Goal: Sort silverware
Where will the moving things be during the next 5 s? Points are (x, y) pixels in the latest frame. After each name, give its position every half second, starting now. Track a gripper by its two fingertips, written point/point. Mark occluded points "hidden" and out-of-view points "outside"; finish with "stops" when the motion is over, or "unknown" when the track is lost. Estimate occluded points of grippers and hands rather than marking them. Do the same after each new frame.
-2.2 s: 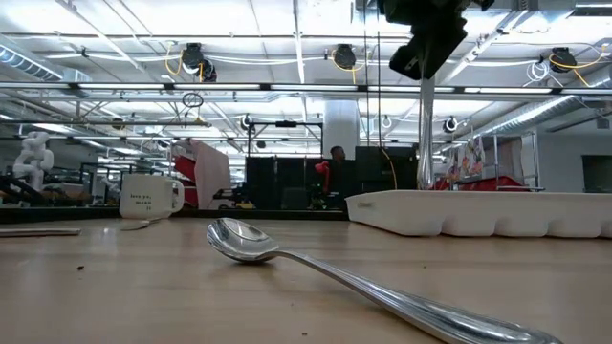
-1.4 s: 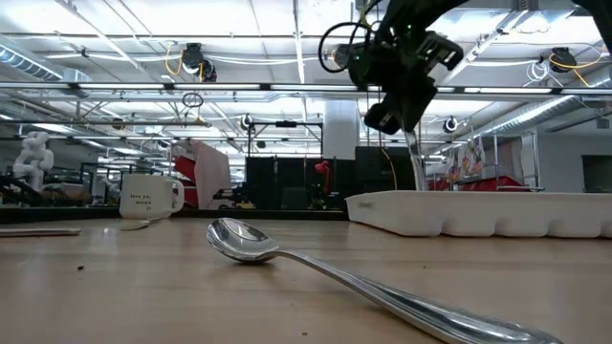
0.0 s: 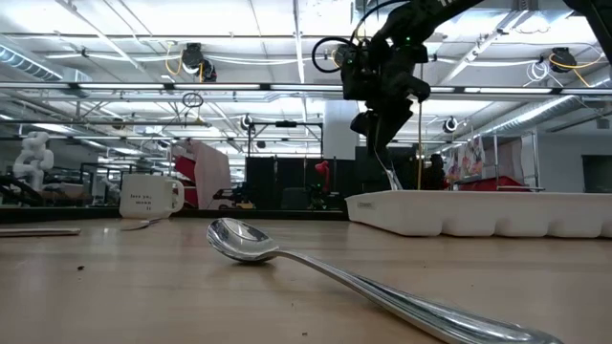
robot's left gripper: outside outside outside (203, 8)/(204, 6) (242, 2)/(239, 0) (300, 17)/(296, 13) outside outside outside outside outside
robot's right gripper: (375, 152)/(368, 156) (375, 153)/(368, 158) (372, 153)/(363, 159) (364, 103)/(352, 121) (569, 66)/(515, 92) outside outside/(416, 53) (253, 83)/(281, 126) (255, 195)/(301, 226) (266, 210)/(311, 236) (309, 312)/(343, 314)

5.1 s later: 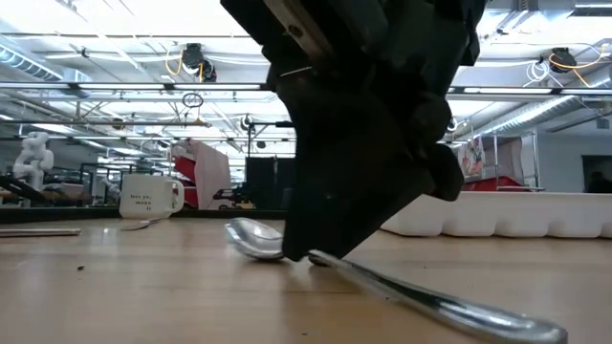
silver spoon: (382, 284) (426, 258) (469, 232) (461, 151) (460, 94) (471, 145) (480, 185) hidden hidden hidden hidden
robot's right gripper: (322, 317)/(345, 317) (360, 324)/(361, 324) (439, 240)/(439, 240) (420, 147)/(420, 147) (440, 92)/(440, 92) (450, 132)/(450, 132) (461, 190)/(462, 190) (461, 210)/(463, 211) (430, 186)/(447, 194) (407, 139)/(424, 150) (410, 141)/(426, 152)

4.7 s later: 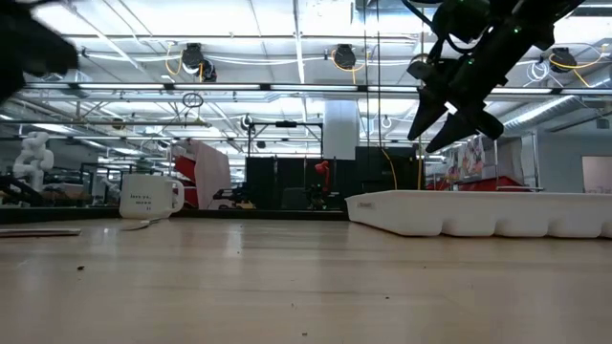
flat-handled silver utensil: (39, 232) (39, 232) (41, 232) (39, 231) (37, 230) (36, 229) (43, 231) (50, 233) stops
robot's left gripper: outside outside outside outside outside outside outside (57, 200)/(57, 200) (66, 165)/(71, 167) (74, 161)/(75, 161) (20, 160)/(16, 157)
robot's right gripper: (408, 140)/(425, 151) (410, 142)/(426, 152) (411, 143)/(426, 152) (411, 143)/(426, 152) (411, 143)/(426, 152) (411, 143)/(426, 152) (411, 143)/(426, 152) (411, 143)/(426, 152) (410, 153)/(426, 161) (412, 172)/(428, 177) (410, 173)/(423, 179)

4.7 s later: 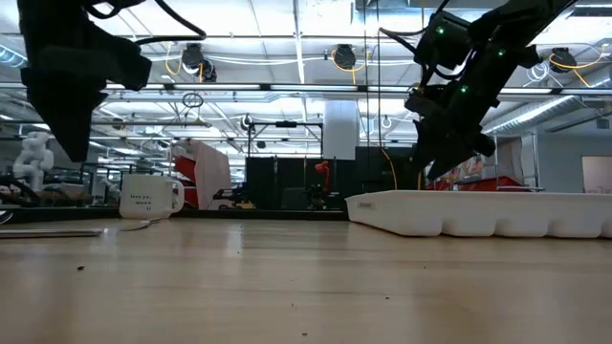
silver spoon: (3, 218) (3, 218) (3, 218) (3, 218) (3, 218) (21, 203) (117, 136) (322, 80) (381, 111) (441, 141) (467, 168)
robot's left gripper: (78, 161)/(80, 161) (5, 177)/(0, 171) (0, 189)/outside outside outside (39, 206)/(39, 206) (189, 120)/(189, 120) (310, 87)/(310, 87) (387, 95)/(387, 95) (430, 117)/(430, 117) (439, 153)/(439, 153)
robot's right gripper: (412, 174)/(427, 180) (408, 171)/(420, 177) (394, 161)/(409, 170) (392, 158)/(407, 168) (393, 159)/(408, 169) (392, 159)/(407, 169) (376, 104)/(388, 124) outside outside/(451, 2) outside/(450, 4) outside/(450, 5)

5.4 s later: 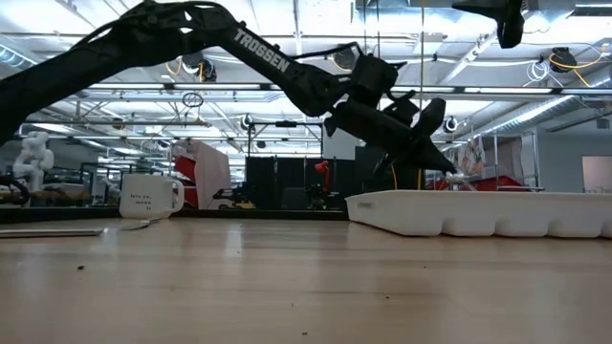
silver table knife: (142, 225) (142, 225) (142, 225) (142, 225) (142, 225) (142, 225) (142, 225) (142, 225) (142, 225) (146, 225) (169, 222)
robot's left gripper: (450, 165)/(450, 165) (449, 180)/(450, 179) (440, 185)/(450, 179) (430, 106)/(443, 95) (262, 99)/(273, 99) (190, 144)/(207, 149) (144, 184)/(165, 188) (141, 207)/(163, 210) (138, 229)/(160, 230) (142, 235)/(144, 235) (172, 223)/(172, 223)

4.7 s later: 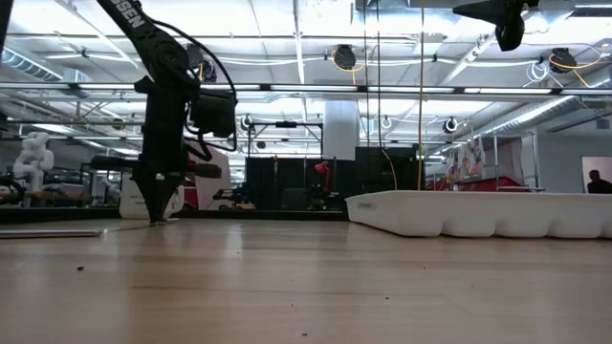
silver table knife: (149, 225) (182, 221) (195, 223) (208, 225) (210, 226) (210, 226) (210, 226) (232, 226) (254, 226) (274, 227) (287, 229)
robot's left gripper: (151, 230)/(151, 230) (193, 216)/(193, 216) (231, 199)/(231, 199) (189, 134)/(190, 134) (160, 97)/(161, 97) (136, 46)/(137, 45) (127, 35)/(127, 34) stops
robot's right gripper: outside/(451, 10) outside/(451, 10) (435, 6)/(437, 32) (368, 93)/(378, 111) (270, 113)/(287, 125) (217, 169)/(241, 177) (213, 197)/(238, 204) (208, 219)/(233, 225) (245, 250)/(258, 249) (280, 254)/(281, 254) (284, 212)/(285, 212)

